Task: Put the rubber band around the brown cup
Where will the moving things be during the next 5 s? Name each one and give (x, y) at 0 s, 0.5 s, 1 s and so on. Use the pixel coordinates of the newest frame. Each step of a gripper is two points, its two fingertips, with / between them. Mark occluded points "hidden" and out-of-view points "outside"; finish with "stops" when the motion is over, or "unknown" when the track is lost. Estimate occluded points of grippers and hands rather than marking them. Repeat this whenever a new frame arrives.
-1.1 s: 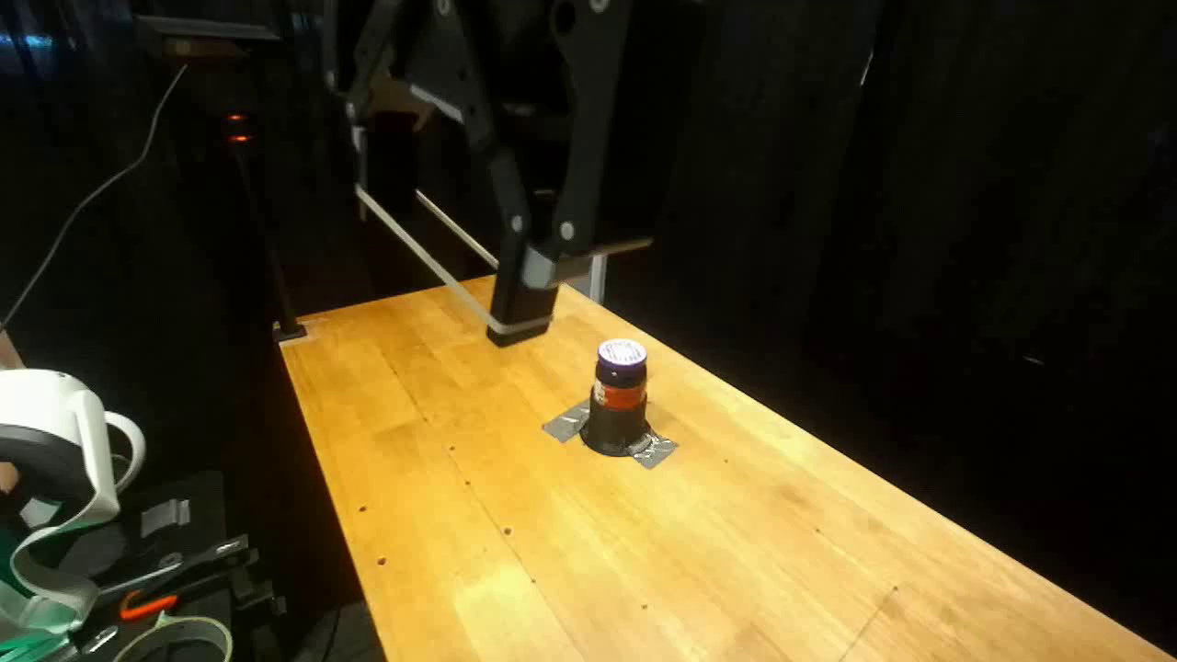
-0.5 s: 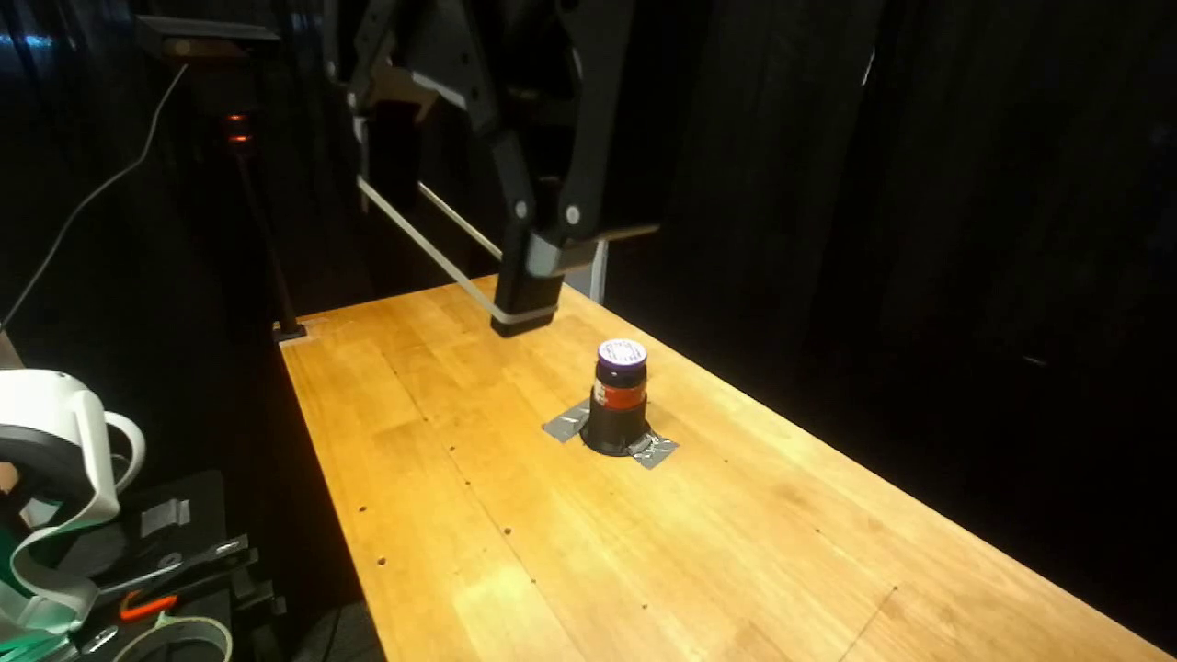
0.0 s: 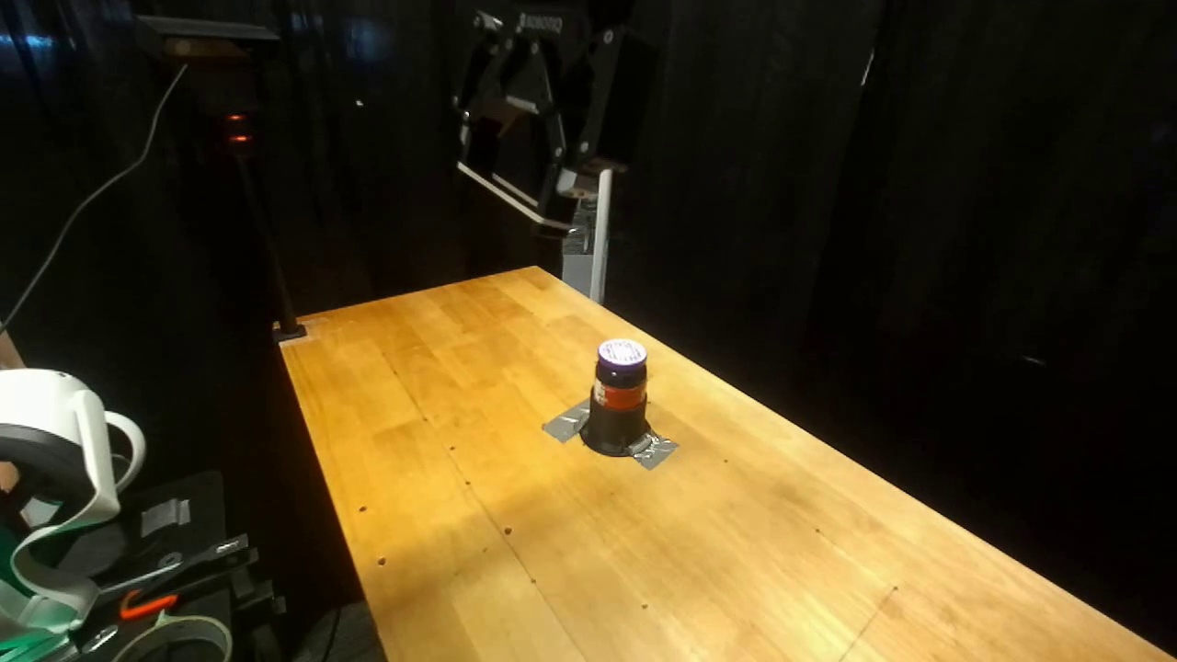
beige rubber band: (517, 199) (589, 247) (618, 286) (636, 318) (647, 346) (645, 354) (634, 358) (626, 362) (612, 371) (607, 381) (617, 376)
gripper: (549, 240)/(474, 195) (614, 275)/(562, 245) (645, 312)/(600, 283) (658, 337)/(615, 310) (671, 371)/(627, 343) (666, 376)/(623, 348) (651, 379)/(609, 351) (647, 382)/(606, 353) (628, 390)/(587, 359) (609, 402)/(584, 381) (605, 382)/(602, 381)

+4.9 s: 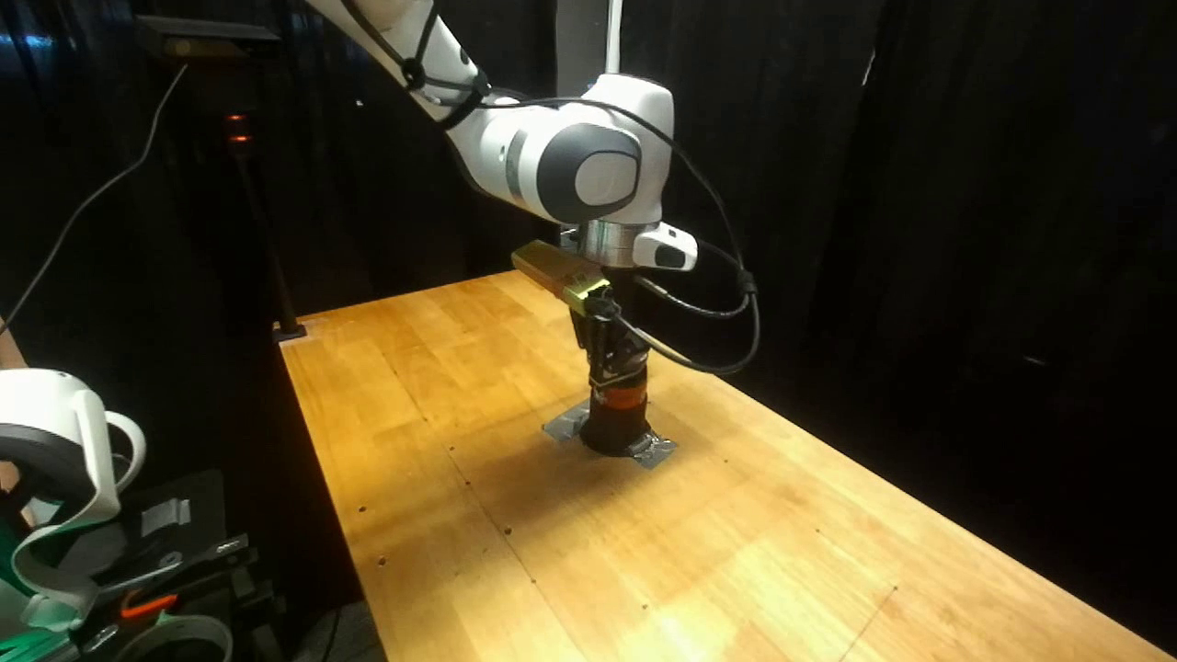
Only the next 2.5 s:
gripper: (603, 390)/(597, 385) (608, 366)/(604, 364) (588, 345)/(584, 343) (593, 352)/(588, 351) (589, 369)/(584, 368) (599, 361)/(593, 360)

